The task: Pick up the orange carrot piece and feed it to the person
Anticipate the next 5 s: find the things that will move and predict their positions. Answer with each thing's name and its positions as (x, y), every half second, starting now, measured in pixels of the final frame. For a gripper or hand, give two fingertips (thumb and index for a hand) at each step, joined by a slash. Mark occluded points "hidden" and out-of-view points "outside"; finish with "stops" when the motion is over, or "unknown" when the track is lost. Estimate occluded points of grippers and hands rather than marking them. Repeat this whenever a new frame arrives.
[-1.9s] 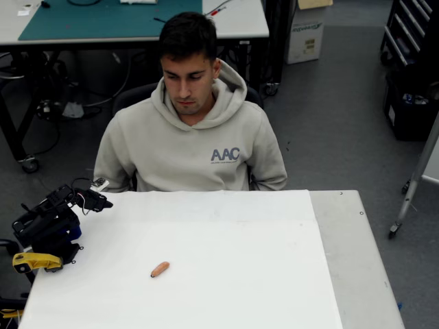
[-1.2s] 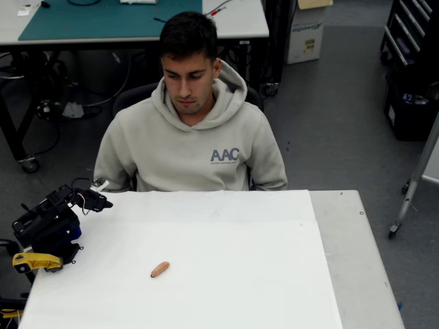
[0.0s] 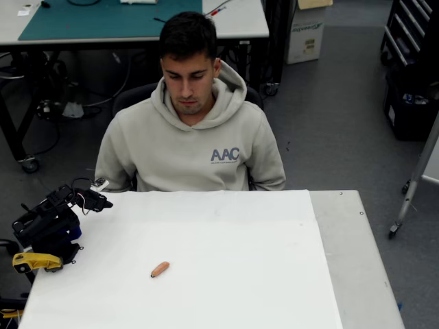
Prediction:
gripper: (116, 203)/(116, 203) (116, 203)/(116, 203) (116, 203)/(116, 203) (116, 203)/(116, 203) (118, 194)/(118, 194) (133, 188)/(133, 188) (153, 196)/(153, 196) (166, 215)/(166, 215) (165, 236)/(165, 236) (158, 253)/(158, 253) (157, 260)/(157, 260)

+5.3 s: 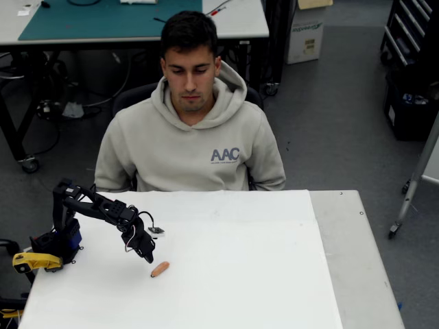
orange carrot piece: (160, 269) (160, 269) (160, 269) (160, 269) (160, 269) (160, 269) (161, 268) (165, 260) (170, 247) (182, 213) (193, 180)
gripper: (156, 262)/(156, 262) (156, 263)/(156, 263) (157, 262)/(161, 269) (156, 263)/(161, 273) (155, 268)/(160, 278) (163, 266)/(168, 276) (162, 271)/(167, 281) (161, 272)/(162, 274) (171, 250)/(173, 253) (181, 205)/(183, 206) (201, 178)/(202, 177)

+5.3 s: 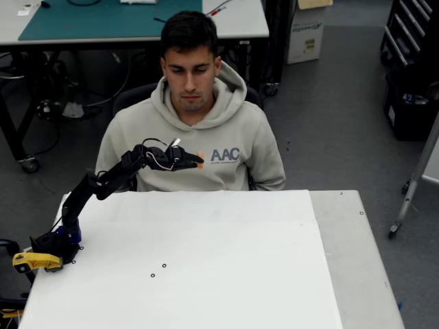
orange carrot piece: (200, 160) (191, 135) (188, 113) (193, 119) (189, 114) (189, 113) stops
human hand: outside outside outside outside outside outside outside (36, 72)/(44, 79) (45, 75)/(52, 81) (54, 85)/(58, 91) (48, 83)/(51, 89)
gripper: (204, 162)/(205, 161) (196, 136)/(197, 134) (192, 113)/(191, 111) (197, 118)/(196, 117) (193, 113)/(192, 112) (194, 114)/(193, 113) (193, 113)/(192, 111) (193, 114)/(191, 108) (203, 125)/(200, 119) (202, 126)/(202, 125) (202, 125)/(202, 125)

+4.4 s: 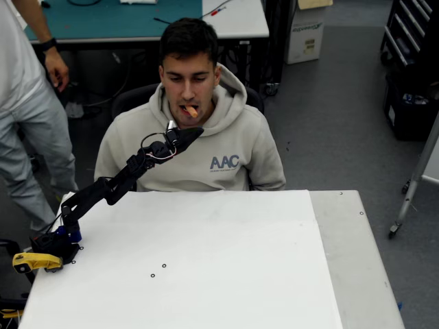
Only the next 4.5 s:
human hand: (56, 86)/(60, 91) (49, 84)/(53, 89) (42, 82)/(46, 87) (33, 79)/(37, 85) (15, 74)/(19, 79) (5, 71)/(9, 76) outside outside outside outside
gripper: (202, 126)/(202, 125) (202, 126)/(202, 126) (211, 141)/(211, 141) (206, 155)/(206, 155) (187, 173)/(187, 173) (153, 179)/(153, 179) (128, 192)/(128, 192) (120, 200)/(120, 200) (113, 206)/(113, 206) (113, 206)/(113, 206)

